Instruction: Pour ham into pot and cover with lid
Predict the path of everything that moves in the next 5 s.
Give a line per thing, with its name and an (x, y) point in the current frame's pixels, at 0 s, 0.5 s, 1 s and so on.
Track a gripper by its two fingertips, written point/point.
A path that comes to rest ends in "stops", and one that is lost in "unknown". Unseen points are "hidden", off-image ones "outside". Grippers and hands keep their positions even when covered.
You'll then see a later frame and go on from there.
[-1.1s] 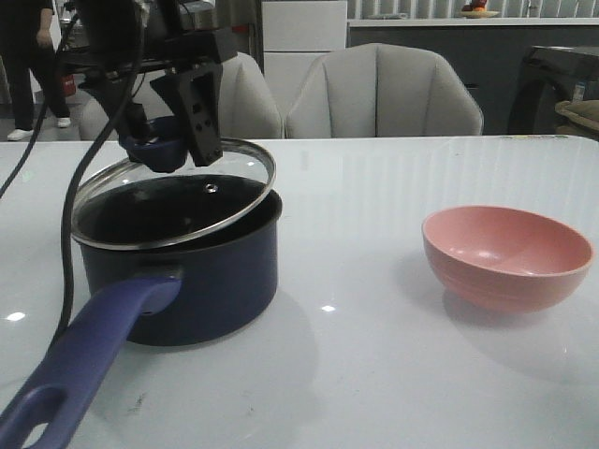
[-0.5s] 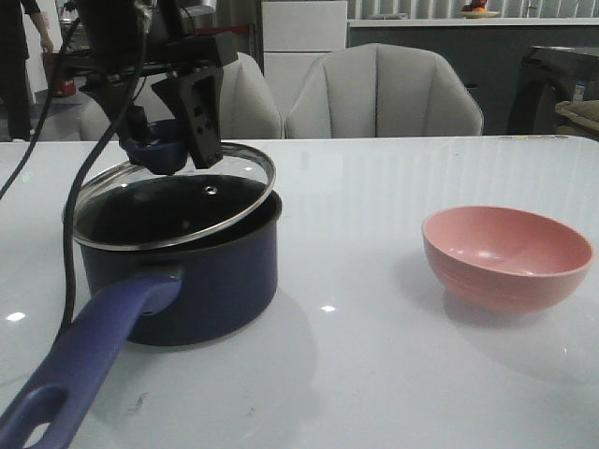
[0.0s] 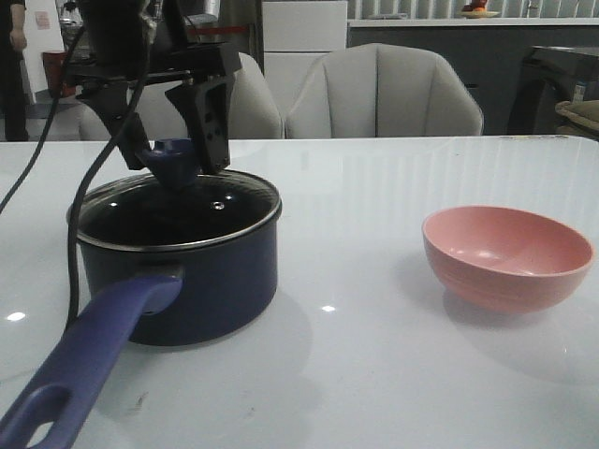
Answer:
robot's left gripper: (182, 147)/(237, 144) (147, 56)/(204, 47) outside outside outside stops

